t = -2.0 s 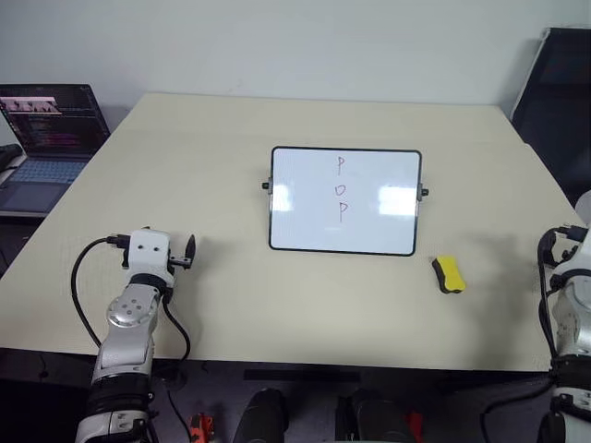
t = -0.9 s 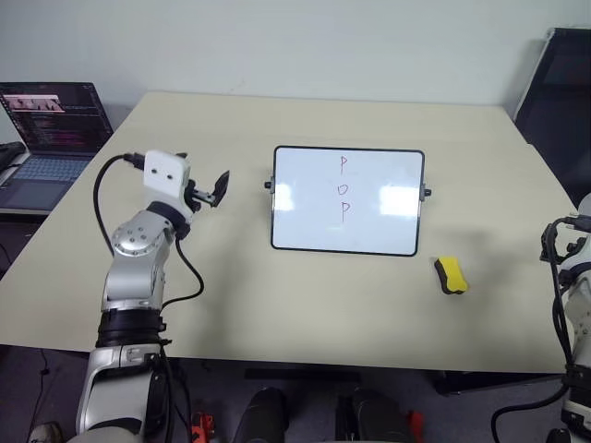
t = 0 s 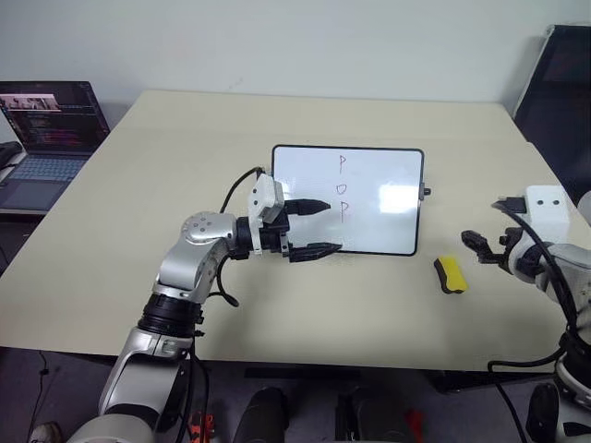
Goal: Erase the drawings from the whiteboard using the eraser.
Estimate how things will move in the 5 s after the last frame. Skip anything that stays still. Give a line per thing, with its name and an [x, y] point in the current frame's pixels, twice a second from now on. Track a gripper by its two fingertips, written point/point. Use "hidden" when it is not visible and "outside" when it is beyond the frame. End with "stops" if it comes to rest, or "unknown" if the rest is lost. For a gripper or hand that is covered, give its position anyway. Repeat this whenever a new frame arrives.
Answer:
yellow and black eraser: [450, 274] [450, 274] [450, 274] [450, 274] [450, 274] [450, 271] [436, 247] [405, 198] [375, 150] [361, 160] [353, 160]
left gripper: [331, 207]/[343, 246] [336, 230]/[344, 272] [335, 233]/[344, 276] [334, 235]/[343, 278] [332, 235]/[341, 277] [331, 233]/[341, 276] [320, 225]/[335, 264] [293, 206]/[317, 236] [265, 186]/[299, 208] [261, 187]/[295, 208] [258, 186]/[293, 206]
right gripper: [463, 234]/[508, 225] [447, 256]/[489, 248] [441, 263]/[484, 256] [436, 267]/[477, 263] [438, 270]/[469, 267] [440, 267]/[459, 264] [426, 244]/[444, 240] [395, 198]/[413, 191] [365, 152]/[381, 142] [354, 163]/[368, 152] [345, 164]/[360, 153]

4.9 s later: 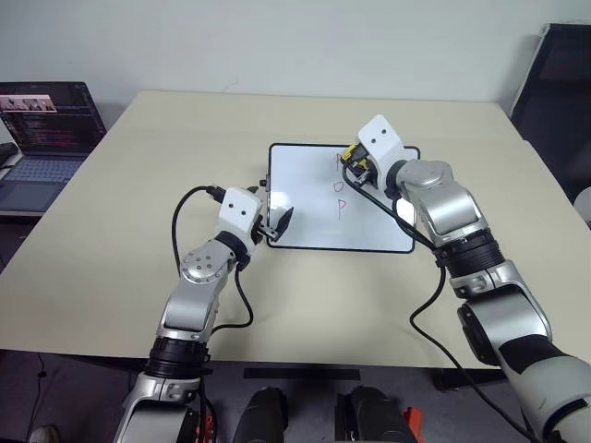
yellow and black eraser: [356, 160] [338, 162] [359, 165] [366, 170] [346, 172] [343, 155] [348, 167] [352, 168] [354, 165] [352, 173] [350, 181]
right gripper: [349, 163]/[364, 152] [331, 166]/[345, 155] [352, 169]/[366, 157] [360, 175]/[374, 163] [340, 176]/[354, 164] [336, 160]/[349, 147] [342, 172]/[354, 159] [347, 173]/[359, 160] [348, 169]/[360, 156] [346, 177]/[358, 165] [344, 186]/[356, 173]

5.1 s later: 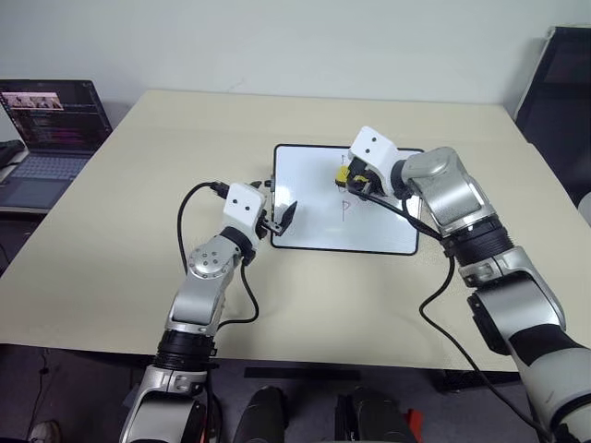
yellow and black eraser: [353, 181] [348, 160] [348, 165] [349, 165] [365, 170] [363, 171] [352, 167] [351, 164] [348, 162] [352, 165] [367, 171]
right gripper: [347, 186]/[359, 173] [343, 164]/[355, 150] [343, 170]/[355, 157] [343, 170]/[355, 157] [360, 175]/[372, 162] [357, 175]/[369, 162] [347, 172]/[359, 159] [345, 169]/[357, 156] [343, 166]/[355, 153] [346, 170]/[358, 157] [361, 175]/[373, 162]

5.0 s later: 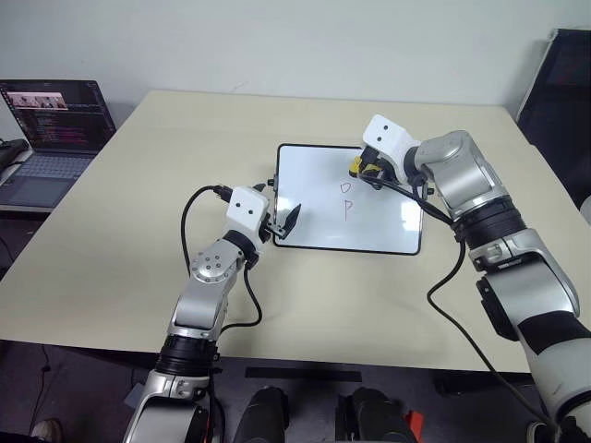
yellow and black eraser: [367, 171] [371, 161] [408, 191] [409, 193] [363, 185] [357, 179] [347, 183] [347, 194] [350, 195] [339, 196] [331, 197]
left gripper: [266, 184]/[301, 203] [269, 181]/[304, 202] [264, 209]/[299, 230] [270, 210]/[305, 231] [297, 209]/[329, 236] [294, 209]/[325, 235] [286, 207]/[319, 232] [278, 204]/[312, 228] [280, 203]/[314, 226] stops
right gripper: [361, 175]/[373, 162] [365, 164]/[379, 150] [399, 193]/[416, 183] [400, 194]/[418, 186] [356, 188]/[370, 177] [351, 184]/[365, 172] [340, 188]/[354, 176] [340, 199]/[354, 187] [344, 200]/[358, 188] [332, 201]/[346, 189] [325, 201]/[339, 189]

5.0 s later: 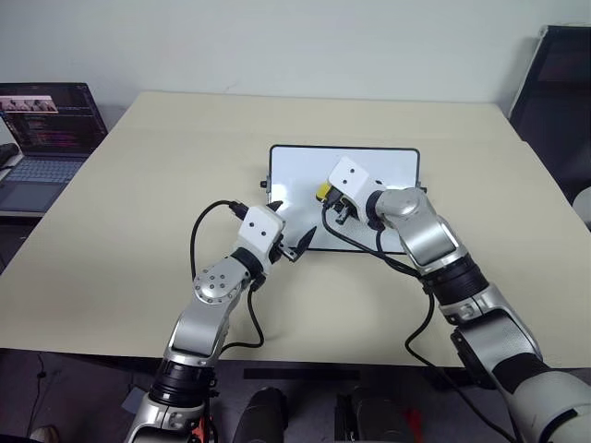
yellow and black eraser: [331, 197] [358, 189] [357, 189] [328, 185] [366, 188] [386, 194] [395, 199] [404, 204] [362, 172] [352, 184] [344, 191]
left gripper: [284, 201]/[317, 226] [285, 199]/[318, 224] [286, 199]/[319, 224] [285, 201]/[319, 226] [287, 200]/[320, 225] [288, 202]/[322, 226] [289, 207]/[322, 230] [289, 211]/[322, 234] [291, 211]/[323, 238] [278, 216]/[311, 240] [278, 207]/[312, 229]
right gripper: [325, 201]/[339, 189] [353, 194]/[366, 182] [352, 193]/[364, 181] [323, 190]/[335, 177] [360, 193]/[372, 180] [380, 198]/[393, 186] [388, 202]/[403, 191] [396, 206]/[413, 196] [354, 175]/[369, 163] [344, 187]/[359, 176] [337, 196]/[351, 184]

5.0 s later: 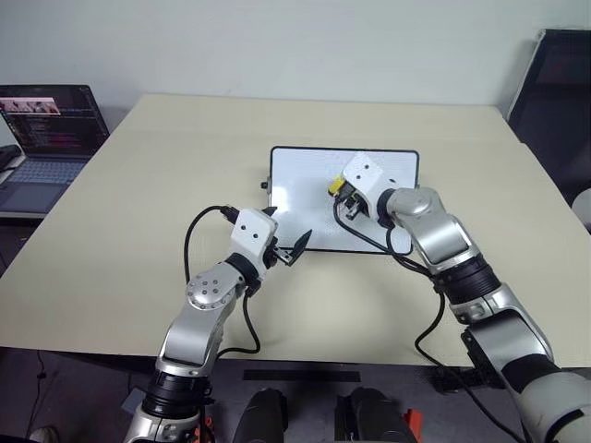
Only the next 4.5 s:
yellow and black eraser: [344, 191] [346, 198] [351, 199] [361, 196] [378, 199] [444, 216] [464, 238] [464, 264] [462, 281] [456, 281]
left gripper: [278, 207]/[312, 229] [278, 206]/[312, 228] [279, 205]/[314, 228] [285, 205]/[319, 230] [282, 209]/[315, 231] [318, 204]/[346, 234] [335, 222]/[355, 260] [348, 242]/[359, 286] [354, 256]/[361, 302] [352, 257]/[359, 303]
right gripper: [337, 196]/[351, 184] [339, 203]/[353, 191] [344, 204]/[358, 191] [355, 200]/[369, 186] [369, 203]/[387, 189] [434, 215]/[455, 208] [453, 237]/[474, 232] [454, 262]/[474, 258] [453, 279]/[473, 275] [446, 278]/[467, 274]

